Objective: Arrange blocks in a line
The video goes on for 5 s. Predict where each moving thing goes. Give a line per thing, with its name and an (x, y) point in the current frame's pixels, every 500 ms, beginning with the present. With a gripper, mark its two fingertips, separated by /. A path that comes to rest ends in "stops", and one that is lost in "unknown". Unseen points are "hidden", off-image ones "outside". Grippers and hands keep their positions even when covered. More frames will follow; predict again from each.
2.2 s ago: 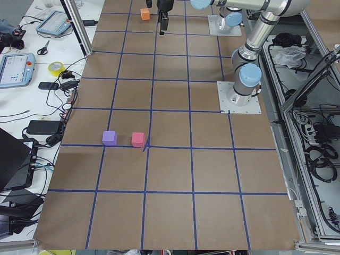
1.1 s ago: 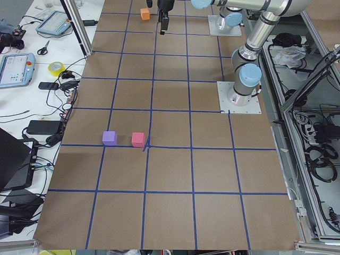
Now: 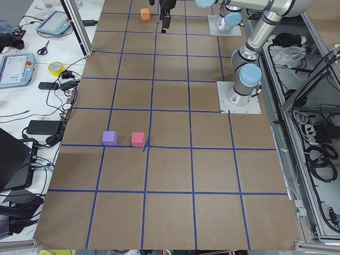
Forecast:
orange block: (145, 14) (145, 14) (145, 14) (145, 14) (145, 14) (145, 14) (145, 13) (144, 14) (143, 28) (143, 42) (143, 52)
robot's right gripper: outside outside outside (142, 8)/(139, 1) (142, 14)/(139, 8) (144, 17)/(141, 11) (144, 17)/(142, 13) (142, 19)/(142, 15) (141, 35)/(142, 31) (140, 51)/(141, 46) (141, 58)/(141, 53)

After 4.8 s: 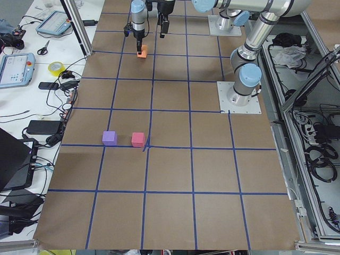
robot's left gripper: (161, 38)/(159, 26) (162, 38)/(159, 26) (160, 42)/(157, 30) (145, 58)/(144, 46) (138, 62)/(137, 51) (137, 59)/(137, 49) (138, 59)/(138, 50) (139, 59)/(139, 50) (137, 56)/(137, 47) (142, 60)/(142, 51) (144, 61)/(143, 54)
robot's right gripper: (140, 56)/(141, 51) (141, 59)/(142, 54) (141, 51)/(141, 43) (147, 19)/(147, 12) (153, 5)/outside (152, 1)/outside stops

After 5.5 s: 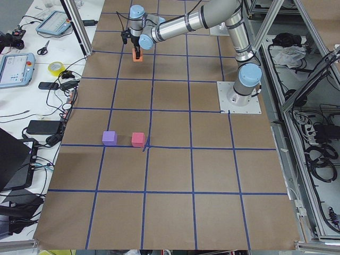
orange block: (138, 55) (130, 73) (124, 91) (123, 111) (121, 127) (120, 131) (122, 134) (123, 136) (125, 137) stops
robot's left gripper: (137, 59)/(136, 54) (127, 77)/(126, 71) (123, 98)/(122, 91) (122, 122)/(123, 114) (119, 133)/(121, 124) (118, 136)/(119, 127) (120, 138)/(121, 130) (121, 140)/(123, 131) (124, 142)/(125, 134) stops

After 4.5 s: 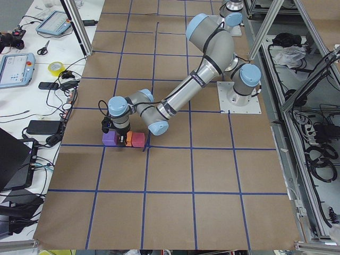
robot's left gripper: (125, 143)/(126, 135) (125, 143)/(126, 135) (124, 143)/(126, 135) (124, 144)/(126, 135) (124, 144)/(126, 135) (123, 145)/(125, 135) (122, 146)/(124, 132) (122, 142)/(124, 128) (121, 140)/(123, 126) (122, 128)/(126, 114) (139, 96)/(141, 81)

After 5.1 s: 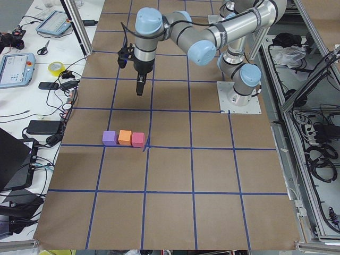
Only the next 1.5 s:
robot's left gripper: (142, 89)/(145, 75) (148, 67)/(146, 54) (152, 40)/(150, 29) (158, 35)/(156, 26)

